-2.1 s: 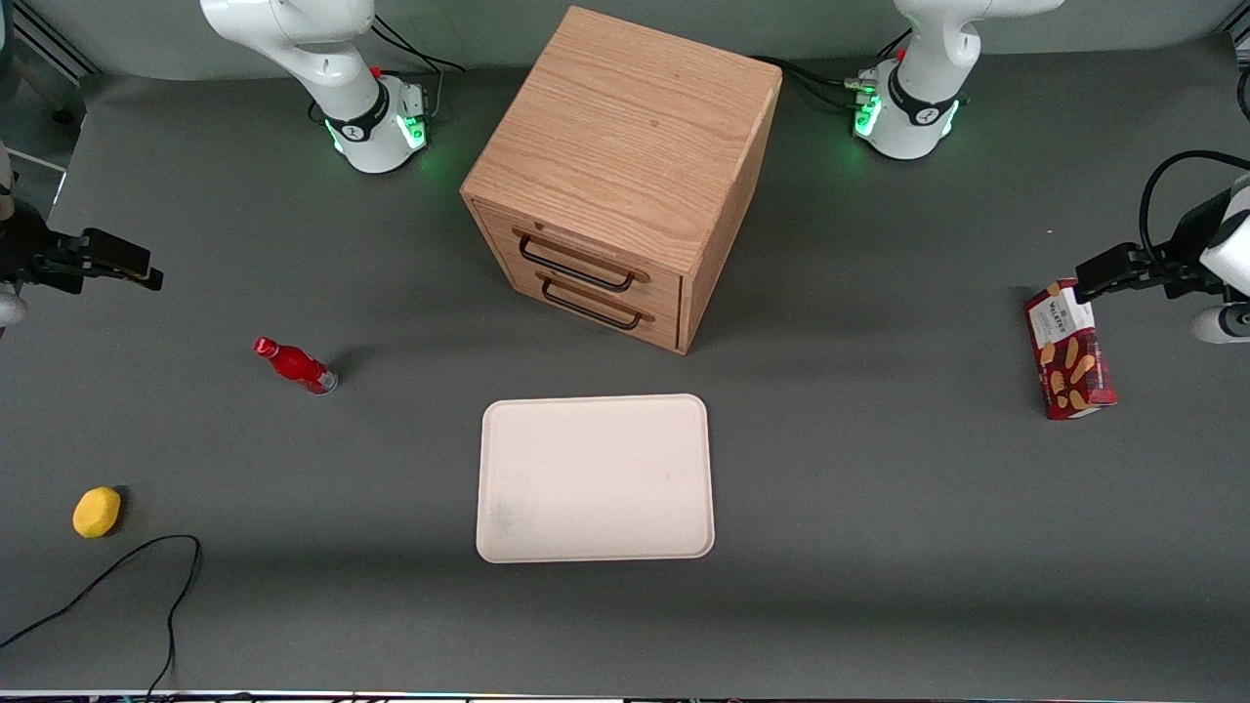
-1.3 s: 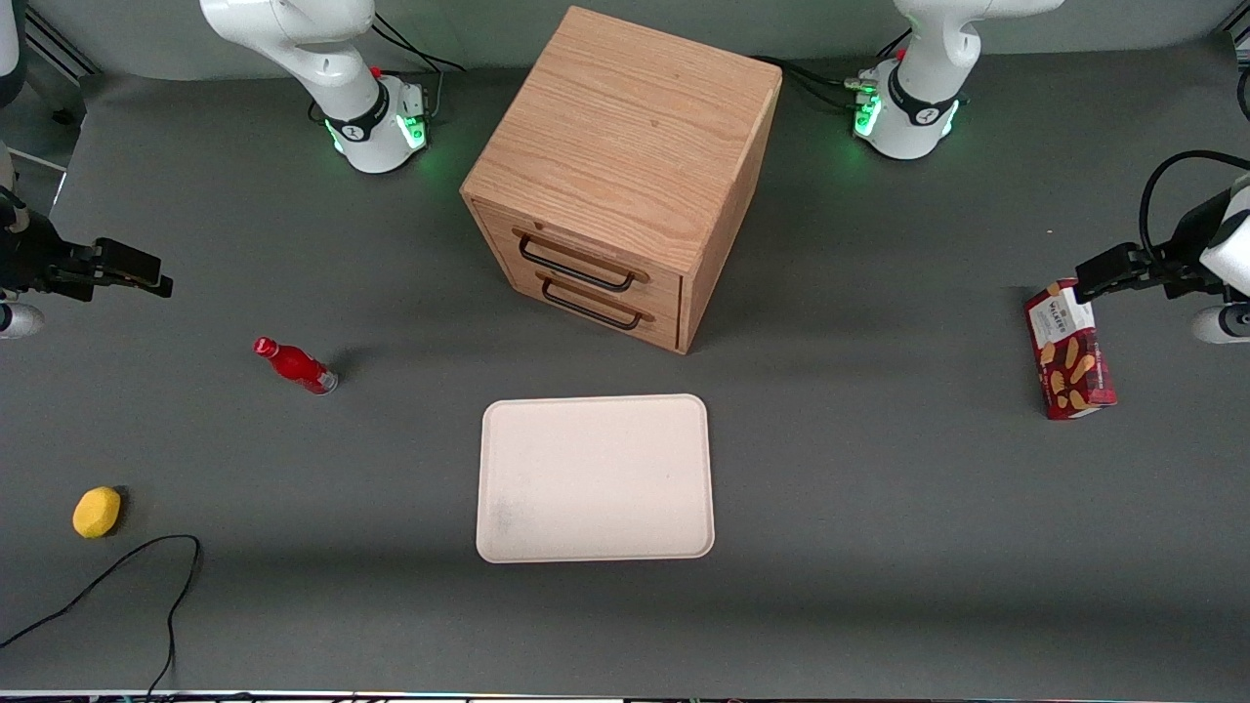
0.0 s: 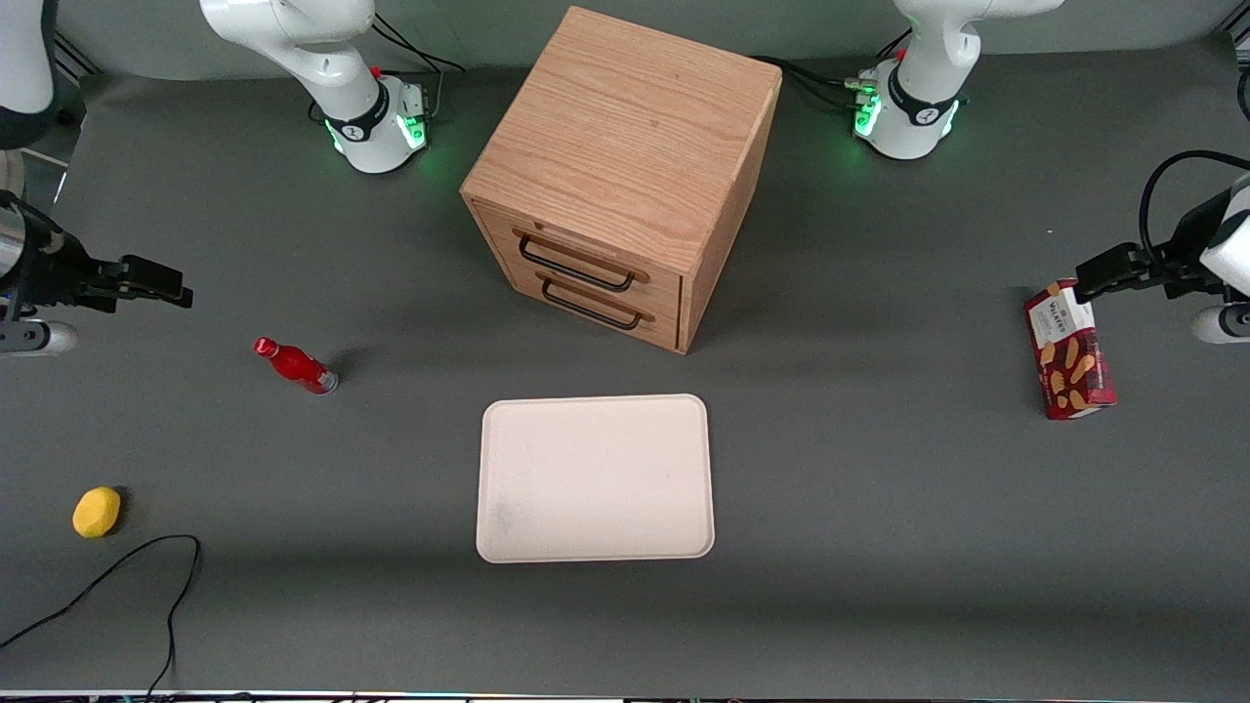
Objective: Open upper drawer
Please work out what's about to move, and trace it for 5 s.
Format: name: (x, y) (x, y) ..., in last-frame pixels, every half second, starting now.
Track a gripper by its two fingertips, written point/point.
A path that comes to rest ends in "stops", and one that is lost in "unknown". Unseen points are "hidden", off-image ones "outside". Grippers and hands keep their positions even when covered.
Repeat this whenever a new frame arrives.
gripper: (119, 305)/(189, 300) (156, 313)/(222, 307) (208, 318)/(270, 309) (323, 307)/(383, 283) (405, 314)/(460, 278) (485, 302)/(523, 249) (523, 308)/(557, 254) (533, 303)/(565, 250) (537, 302)/(568, 250) (537, 311)/(568, 259) (541, 317)/(572, 266)

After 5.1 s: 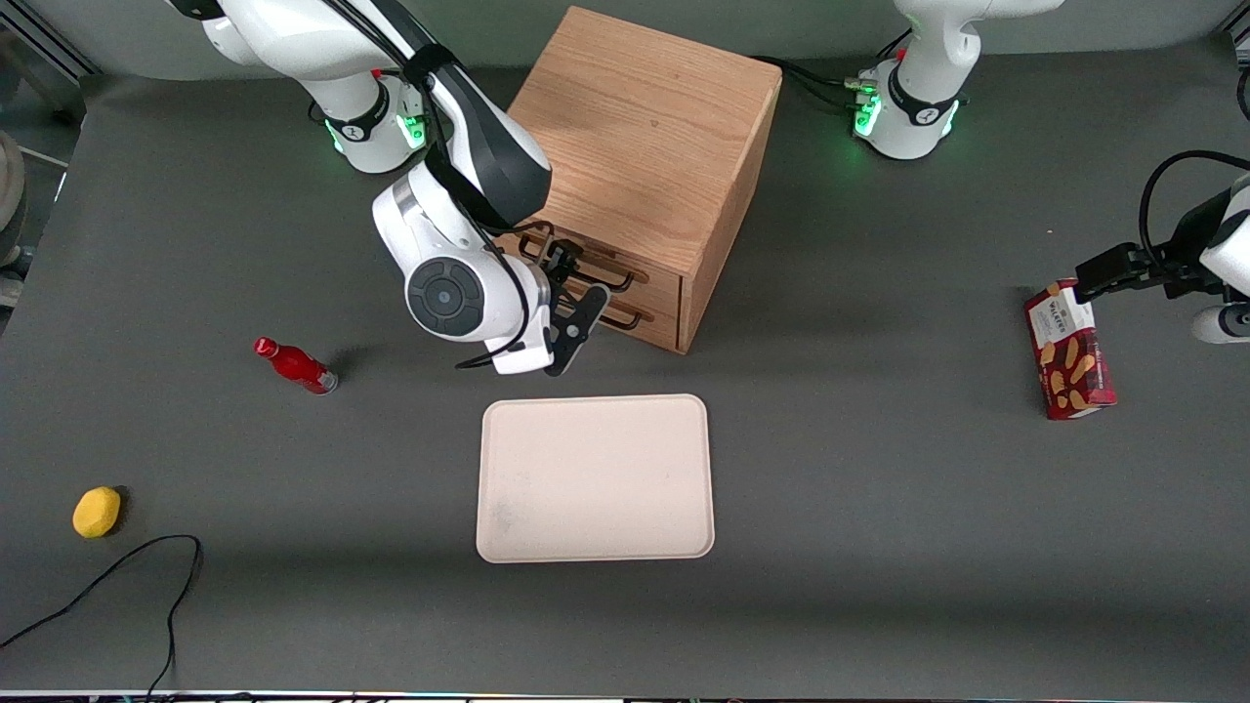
wooden upper drawer with black handle: (609, 187) (609, 187) (604, 199) (593, 223) (584, 244) (577, 255) (571, 267) (565, 279) (560, 291) (555, 300) (551, 309)
gripper: (541, 317)/(572, 266) (544, 319)/(573, 268) (540, 334)/(570, 283) (527, 362)/(557, 311) (508, 381)/(540, 330) (497, 394)/(530, 343) (491, 408)/(524, 356) (483, 422)/(516, 369) (475, 435)/(508, 383) (467, 447)/(500, 394) (465, 461)/(499, 407)

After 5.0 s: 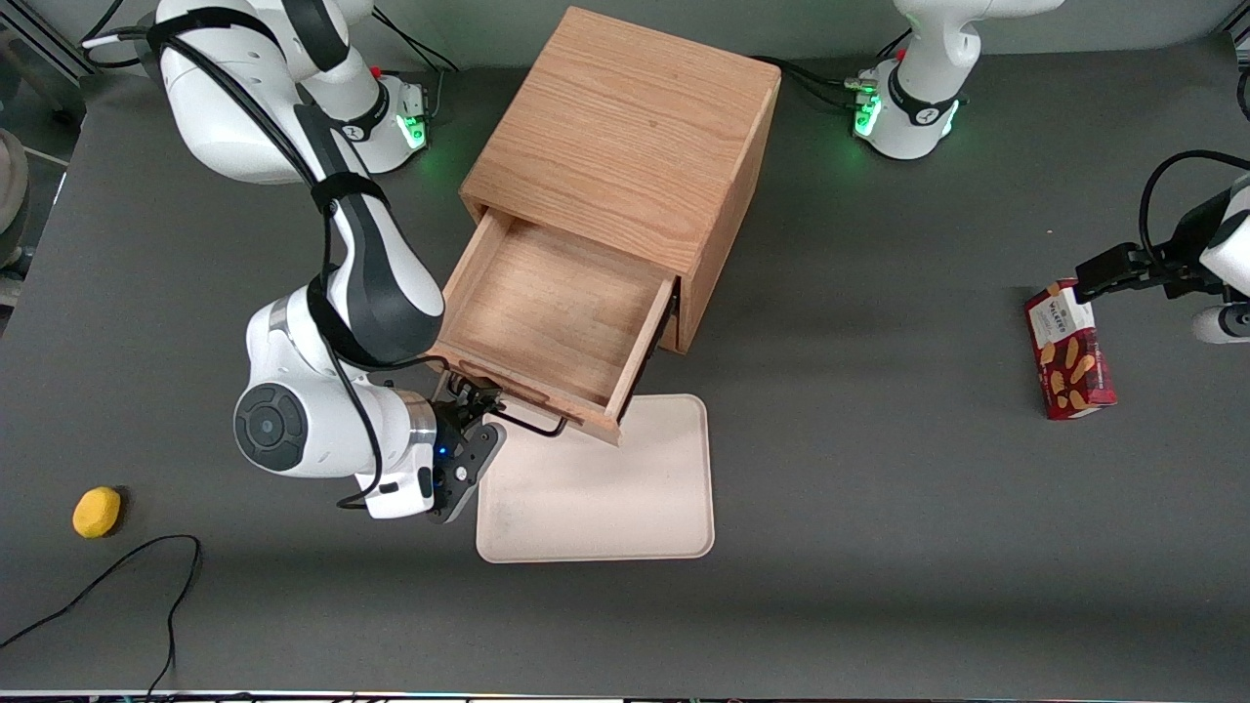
wooden upper drawer with black handle: (551, 309) (546, 319) (541, 330) (536, 339) stops
gripper: (465, 460)/(499, 407) (466, 476)/(501, 422) (455, 490)/(492, 436) (449, 495)/(486, 442) (444, 499)/(481, 446) (443, 499)/(480, 446) (441, 492)/(477, 438) (447, 479)/(481, 426) (442, 479)/(477, 424) (419, 489)/(456, 434) (379, 461)/(417, 403)

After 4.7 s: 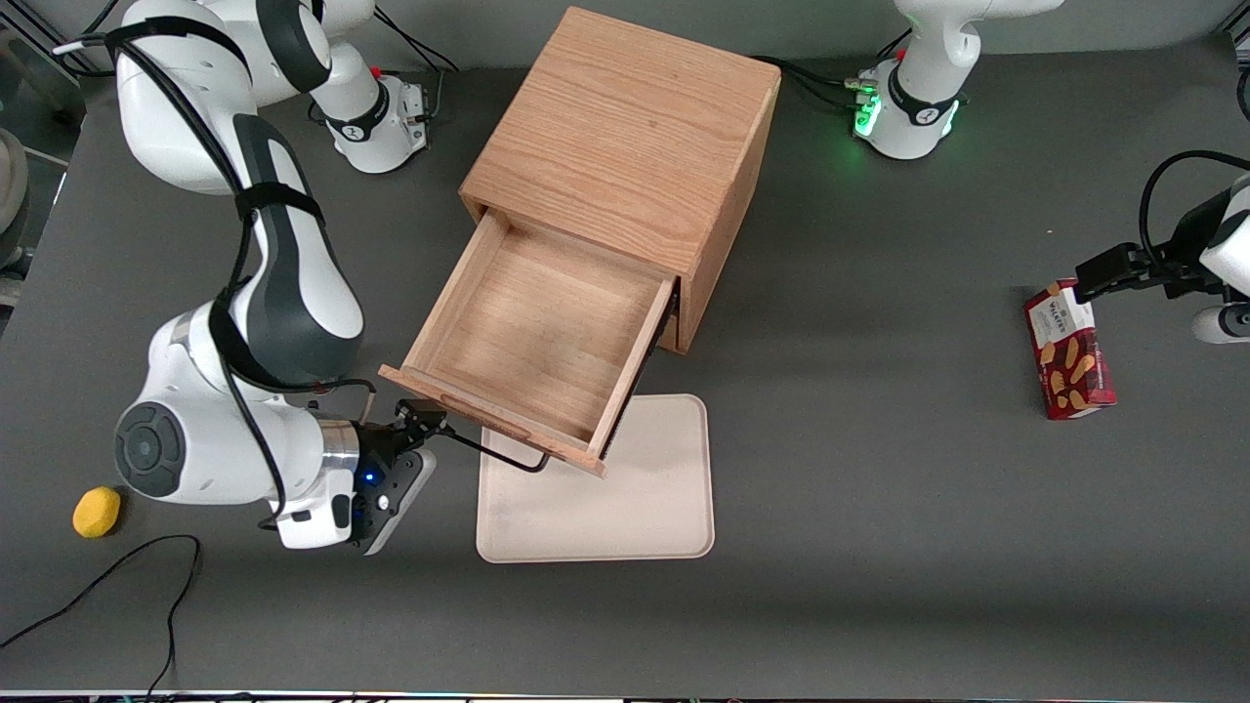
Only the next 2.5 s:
gripper: (412, 486)/(448, 431) (338, 439)/(382, 382) (263, 349)/(322, 306) (193, 285)/(259, 271) (150, 290)/(219, 284) (121, 284)/(188, 281)

